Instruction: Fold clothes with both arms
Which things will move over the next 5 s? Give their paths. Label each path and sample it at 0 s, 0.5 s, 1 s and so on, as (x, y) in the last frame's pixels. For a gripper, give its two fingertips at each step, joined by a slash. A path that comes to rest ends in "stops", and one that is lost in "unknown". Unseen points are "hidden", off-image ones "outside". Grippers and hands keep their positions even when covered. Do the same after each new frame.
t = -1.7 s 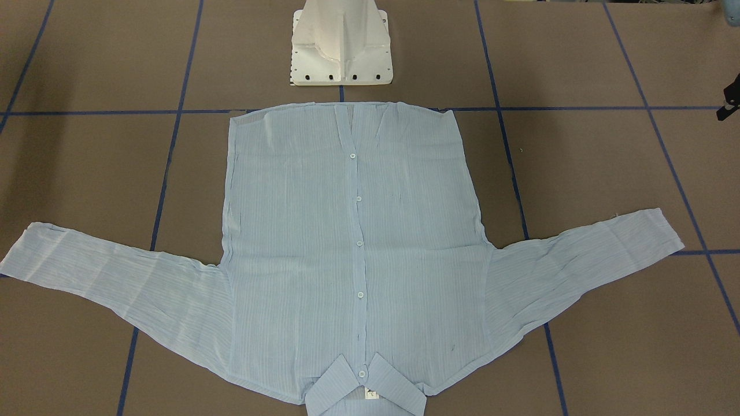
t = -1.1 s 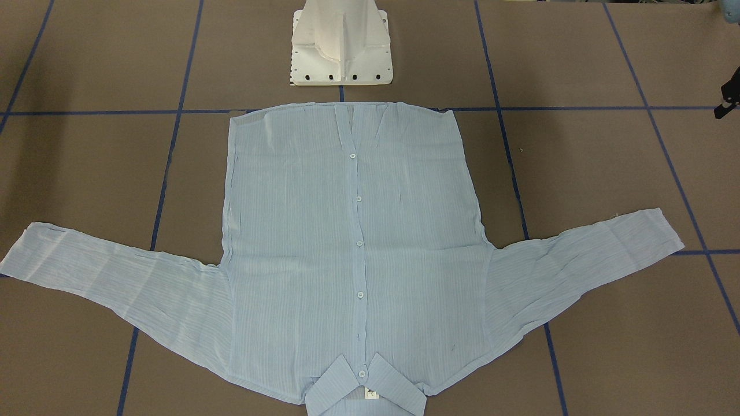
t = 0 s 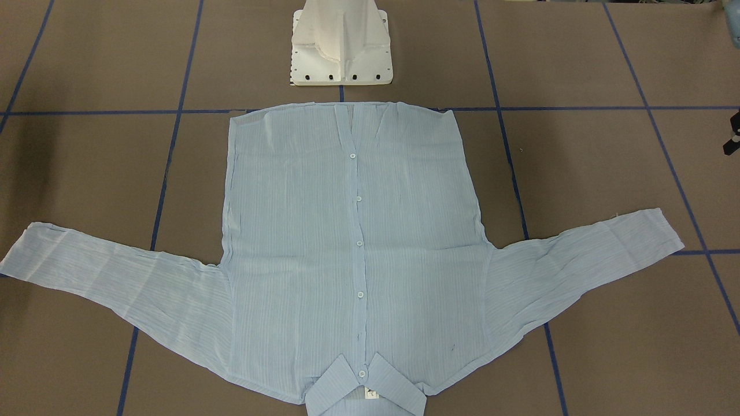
light blue button-up shirt: (350, 261) (350, 261) (350, 261) (350, 261) (350, 261) (350, 261) (352, 261) (358, 261) (365, 260) (370, 260) (373, 259)
robot's right gripper: outside (23, 240)/outside (36, 236)/outside (40, 236)/(7, 236) (39, 236)/(20, 236) (32, 237)/(32, 237) (49, 244)/(49, 244) (134, 262)/(134, 262) (260, 248)/(259, 248) (361, 243)/(360, 243) (394, 224)/(394, 225)

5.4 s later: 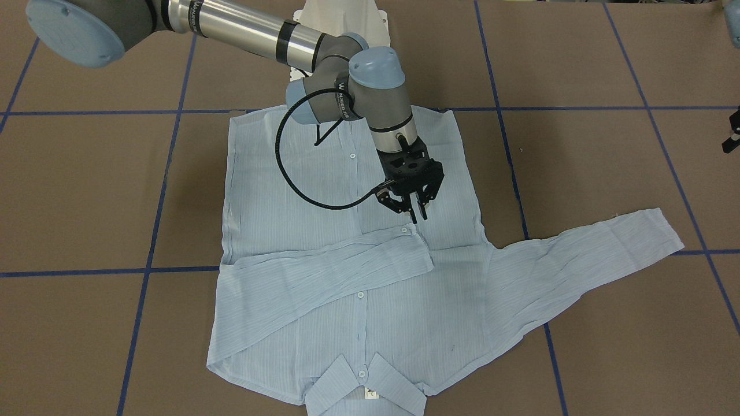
robot's left gripper: outside/(726, 151) outside/(724, 151) outside/(708, 169) (732, 207)/(691, 198) (704, 218)/(670, 214) (691, 220)/(659, 217) (681, 222)/(652, 220) (671, 222)/(643, 219) (660, 222)/(644, 221) (647, 222)/(645, 222) (626, 225)/(624, 224)
robot's right gripper: (422, 219)/(415, 222) (430, 217)/(393, 226) (343, 255)/(295, 261) (202, 288)/(147, 298) (65, 300)/(3, 311) outside outside stops

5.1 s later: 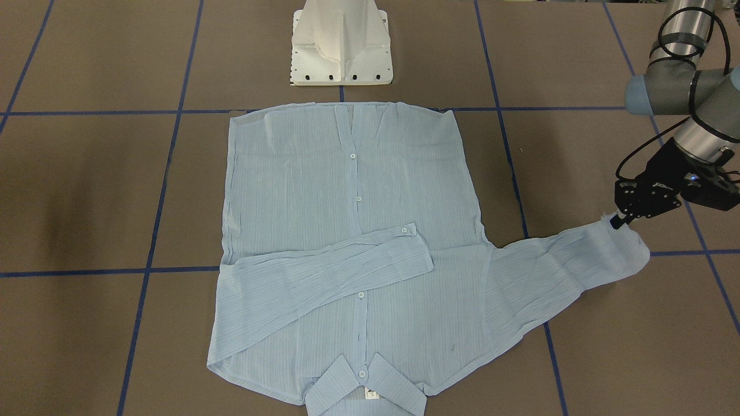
light blue button-up shirt: (372, 259) (366, 258) (361, 258) stops
robot's left gripper: (613, 227)/(612, 227) (496, 223)/(495, 223) (416, 218)/(415, 218) (364, 224)/(363, 224) (335, 223)/(334, 223) (319, 211)/(314, 210) (327, 203)/(294, 197) (362, 190)/(325, 182) (425, 157)/(389, 148) (467, 135)/(431, 127) (467, 126)/(433, 123)
robot's right gripper: outside outside outside outside outside outside (1, 285)/outside (77, 245)/(25, 249) (157, 168)/(111, 168) (203, 130)/(164, 129) (212, 123)/(174, 122)

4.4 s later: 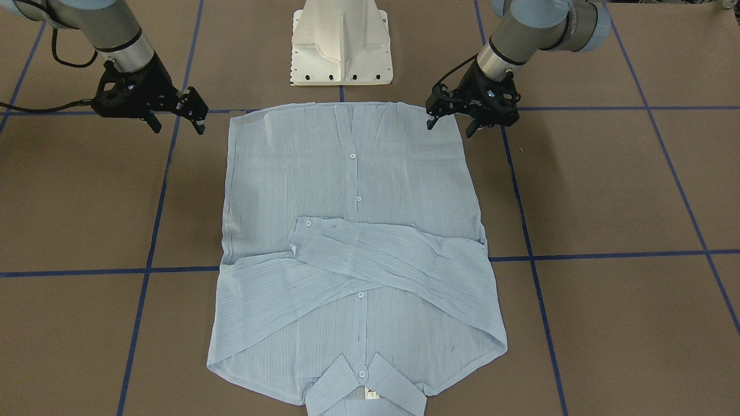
robot's left gripper: (464, 137)/(429, 129) (468, 127)/(434, 123) (459, 123)/(432, 122) (451, 120)/(438, 120) (446, 119)/(445, 119) (442, 118)/(442, 118) (437, 112)/(437, 112) (435, 109)/(435, 109) stops
robot's right gripper: (201, 133)/(161, 132) (212, 123)/(174, 123) (213, 122)/(175, 121) (214, 121)/(176, 121) (213, 120)/(176, 120) (221, 118)/(185, 117) (233, 118)/(204, 117) (245, 121)/(219, 120) (244, 123)/(224, 122) (243, 125)/(225, 124) (237, 125)/(233, 125)

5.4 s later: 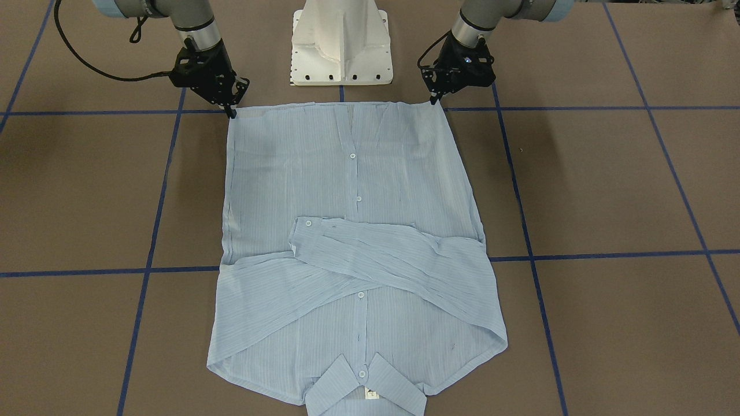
light blue button-up shirt: (356, 254) (346, 217) (335, 179) (326, 150) (327, 175) (327, 199) (327, 209) stops
robot's left gripper: (433, 104)/(433, 104) (423, 64)/(423, 64) (415, 5)/(414, 5) (436, 31)/(436, 31) (442, 69)/(442, 69) (428, 139)/(428, 139) (434, 188)/(434, 188) (436, 212)/(436, 212) (441, 216)/(440, 216) (446, 217)/(442, 217) (467, 196)/(436, 191)
robot's right gripper: (233, 117)/(233, 117) (221, 56)/(221, 56) outside (202, 18)/(202, 18) (194, 61)/(194, 61) (195, 144)/(195, 144) (203, 207)/(203, 207) (205, 220)/(205, 220) (197, 220)/(197, 220) (199, 222)/(192, 220) (205, 220)/(163, 215)

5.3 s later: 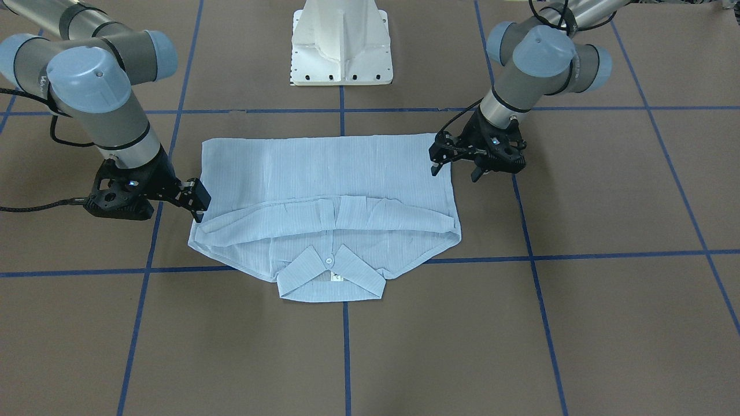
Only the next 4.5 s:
light blue button-up shirt: (327, 209) (327, 209) (327, 209) (342, 212) (362, 216) (382, 220) (396, 236) (409, 253) (419, 266) (419, 266)
robot's left gripper: (470, 180)/(434, 174) (452, 160)/(418, 156) (448, 147)/(417, 144) (430, 143)/(425, 143) (455, 142)/(455, 142) (509, 197)/(508, 197) (531, 291)/(530, 291) (557, 325)/(533, 322) (572, 300)/(524, 293) (571, 295)/(525, 289)
robot's right gripper: (199, 219)/(154, 215) (200, 219)/(154, 216) (199, 219)/(153, 216) (199, 219)/(153, 216) (201, 219)/(156, 216) (207, 217)/(161, 214) (217, 214)/(171, 212) (250, 208)/(206, 205) (305, 224)/(266, 213) (328, 236)/(296, 223)

